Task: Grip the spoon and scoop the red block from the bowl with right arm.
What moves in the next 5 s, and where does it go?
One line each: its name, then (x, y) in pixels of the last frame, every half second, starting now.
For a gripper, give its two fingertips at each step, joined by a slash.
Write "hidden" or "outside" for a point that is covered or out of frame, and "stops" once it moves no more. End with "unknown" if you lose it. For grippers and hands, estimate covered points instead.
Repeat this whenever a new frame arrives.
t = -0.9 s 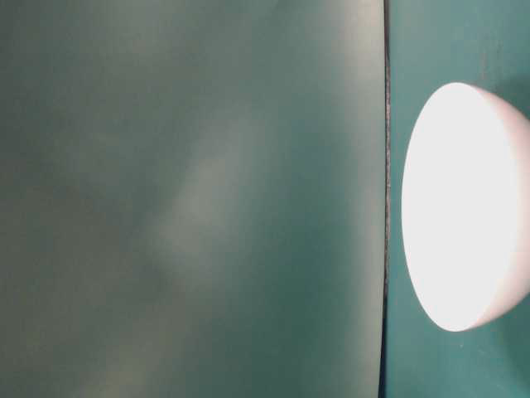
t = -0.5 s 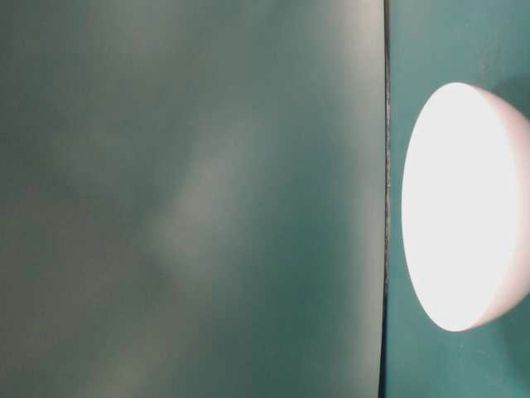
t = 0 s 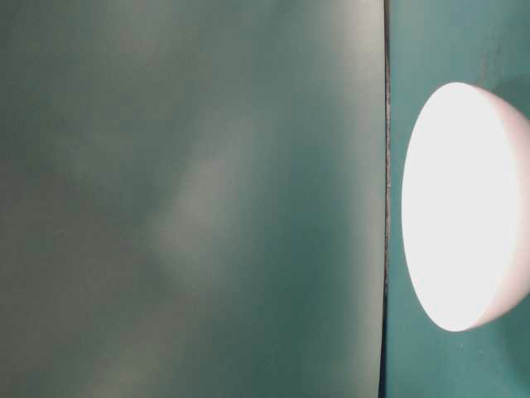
red plastic spoon: hidden hidden hidden hidden hidden (490, 10) (365, 72) (348, 126) (433, 117) (447, 116) (463, 144)
robot's right gripper: outside outside outside outside outside outside outside (314, 51)/(338, 51) (378, 68)/(378, 68) (405, 71)/(398, 74) (435, 106)/(423, 107)

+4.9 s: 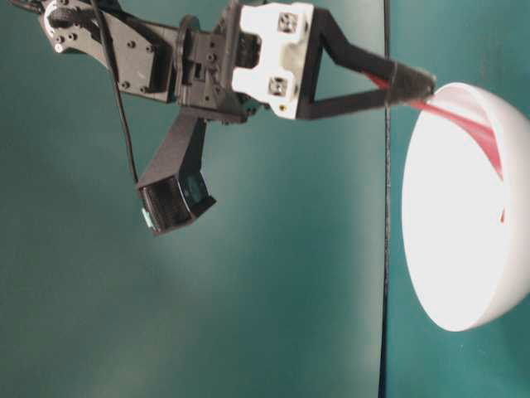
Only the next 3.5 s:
red plastic spoon: (465, 133) (456, 187) (440, 198) (419, 178) (311, 166) (206, 161) stops
small red-orange block: (512, 218) (487, 260) (462, 262) (437, 235) (320, 219) (208, 213) stops
robot's right gripper: (434, 98)/(423, 100) (426, 140)/(414, 136) (413, 169)/(403, 159) (422, 142)/(413, 132) (282, 105)/(292, 102) (168, 89)/(193, 91) (169, 89)/(194, 91) unknown

